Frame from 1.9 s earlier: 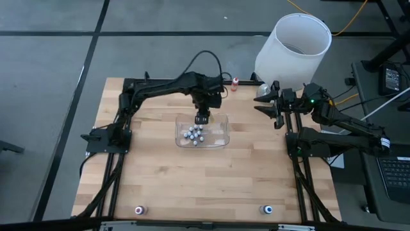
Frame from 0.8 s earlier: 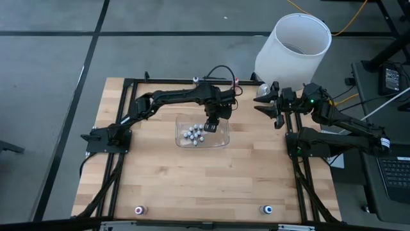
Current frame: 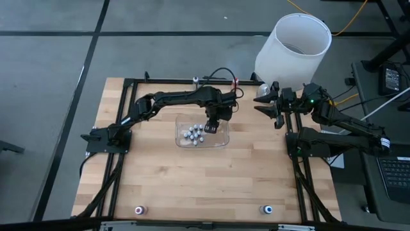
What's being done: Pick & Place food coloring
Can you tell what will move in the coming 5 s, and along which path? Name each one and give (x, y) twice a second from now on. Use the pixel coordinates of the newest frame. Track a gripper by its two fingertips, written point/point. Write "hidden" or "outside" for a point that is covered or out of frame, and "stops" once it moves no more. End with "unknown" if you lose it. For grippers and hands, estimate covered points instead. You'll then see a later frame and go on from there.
magenta food coloring bottle: (141, 210) (141, 210) (141, 210) (141, 210) (141, 210) (141, 210) hidden hidden hidden (152, 189) (165, 165)
robot's left gripper: (218, 119)/(216, 126) (215, 109)/(213, 117) (186, 113)/(186, 121) (147, 147)/(148, 155) (136, 176)/(136, 185) (133, 196)/(133, 207) (143, 205)/(143, 218) (142, 205)/(141, 216) (143, 210)/(143, 218) (149, 194)/(149, 201) (162, 161)/(162, 168)

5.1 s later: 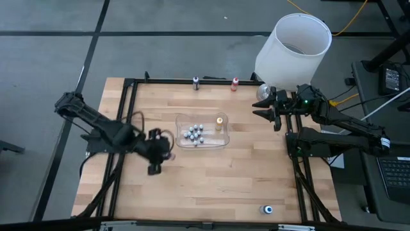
magenta food coloring bottle: (170, 157) (195, 144) (218, 132) stops
robot's left gripper: (167, 153)/(167, 160) (194, 129)/(195, 135) (220, 130)/(220, 136) (217, 132)/(216, 138) (220, 129)/(219, 135) (218, 129)/(219, 134) (219, 129)/(219, 136) (219, 122)/(219, 131) (221, 108)/(222, 119) (230, 129)/(227, 141) (203, 133)/(202, 144)
robot's right gripper: (252, 112)/(252, 106) (252, 110)/(252, 104) (252, 110)/(252, 104) (252, 110)/(252, 104) (252, 110)/(252, 104) (252, 110)/(252, 104) (252, 110)/(252, 104) (252, 110)/(252, 104) (251, 110)/(251, 104) (250, 121)/(248, 116) (236, 160)/(234, 155)

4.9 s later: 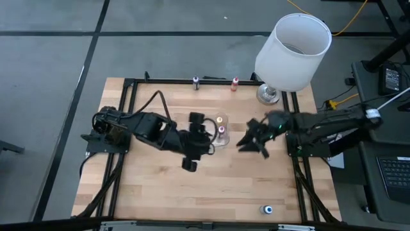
robot's left gripper: (213, 136)/(211, 148) (194, 123)/(194, 135) (181, 99)/(184, 111) (177, 94)/(180, 105) (176, 93)/(180, 104) (176, 92)/(180, 103) stops
robot's right gripper: (238, 150)/(237, 145) (239, 170)/(240, 164) (255, 190)/(259, 189) (264, 202)/(266, 201) (266, 200)/(267, 198) (267, 214)/(277, 201) (262, 219)/(273, 207) (265, 214)/(272, 206) (263, 210)/(267, 206) (251, 190)/(254, 183) (230, 161)/(230, 154)

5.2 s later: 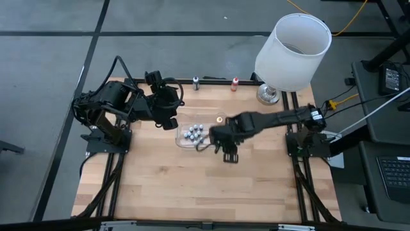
robot's left gripper: (177, 89)/(181, 100) (175, 84)/(180, 95) (175, 84)/(180, 95) (175, 84)/(180, 95) (175, 85)/(180, 96) (175, 85)/(180, 96) (175, 85)/(180, 96) (174, 85)/(179, 96) (173, 74)/(178, 84) (189, 64)/(193, 72) (192, 68)/(194, 78)
robot's right gripper: (226, 150)/(226, 143) (223, 138)/(223, 131) (222, 143)/(222, 137) (222, 145)/(222, 138) (222, 145)/(221, 139) (222, 146)/(222, 138) (219, 136)/(220, 127) (233, 125)/(235, 117) (238, 132)/(238, 125) (247, 121)/(247, 114) (247, 115)/(248, 108)

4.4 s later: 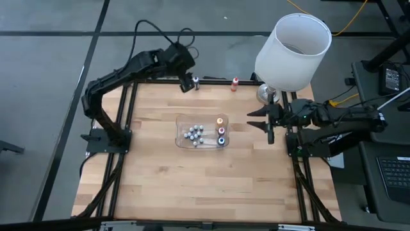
robot's left gripper: (186, 66)/(191, 74) (192, 67)/(195, 76) (195, 74)/(196, 82) (196, 78)/(198, 86) stops
robot's right gripper: (247, 123)/(247, 116) (247, 118)/(248, 111) (248, 110)/(250, 104) stops

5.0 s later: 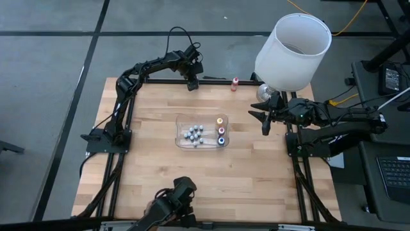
dark violet food coloring bottle: (196, 83) (196, 83) (196, 83) (198, 88) (203, 95) (207, 102) (211, 122) (211, 128) stops
robot's left gripper: (196, 78)/(198, 84) (196, 79)/(197, 83) (196, 79)/(197, 83) (197, 80)/(198, 85) (202, 81)/(202, 86) (208, 95)/(207, 101) (213, 119)/(212, 124) (213, 124)/(212, 130) (212, 124)/(211, 130) (214, 119)/(213, 128) (219, 96)/(219, 107)

